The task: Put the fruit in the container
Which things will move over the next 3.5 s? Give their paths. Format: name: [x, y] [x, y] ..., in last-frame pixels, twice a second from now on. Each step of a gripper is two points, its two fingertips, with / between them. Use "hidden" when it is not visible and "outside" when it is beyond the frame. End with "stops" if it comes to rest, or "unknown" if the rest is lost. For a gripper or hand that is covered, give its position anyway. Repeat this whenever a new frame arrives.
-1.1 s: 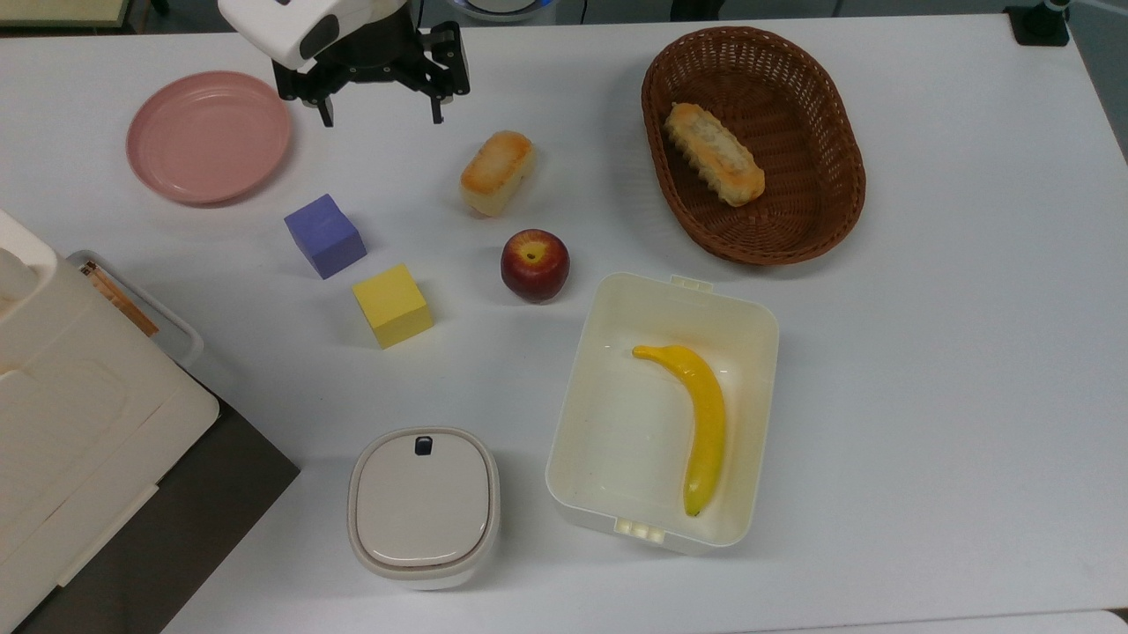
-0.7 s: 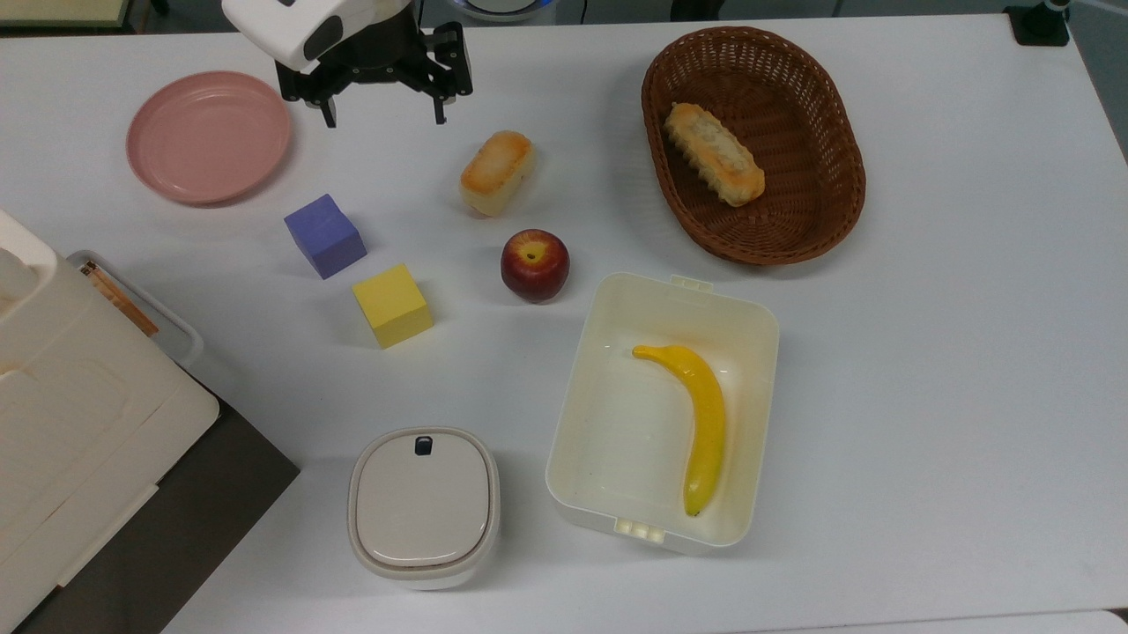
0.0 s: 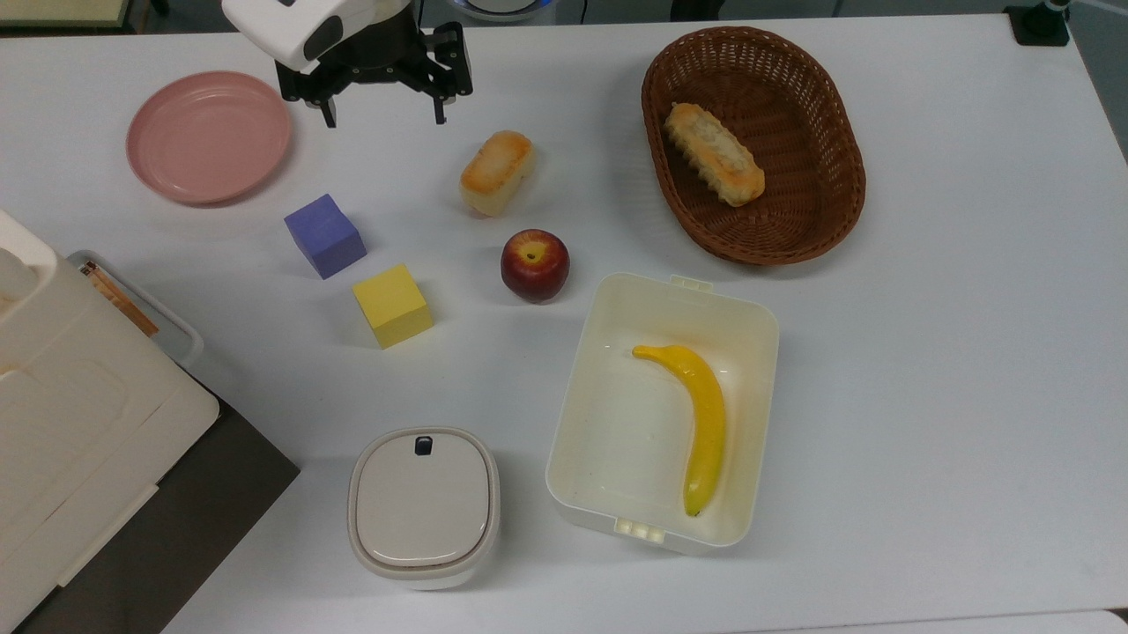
red apple: [534, 264] [534, 264] [534, 264] [534, 264] [534, 264] hidden [555, 263] [630, 346]
gripper: [340, 118]/[437, 116] [350, 124]/[445, 120] [405, 167]/[494, 156] [492, 225]/[567, 206] [504, 274]/[576, 254] [507, 267]/[567, 251] [487, 236]/[560, 229] [616, 315]/[708, 320]

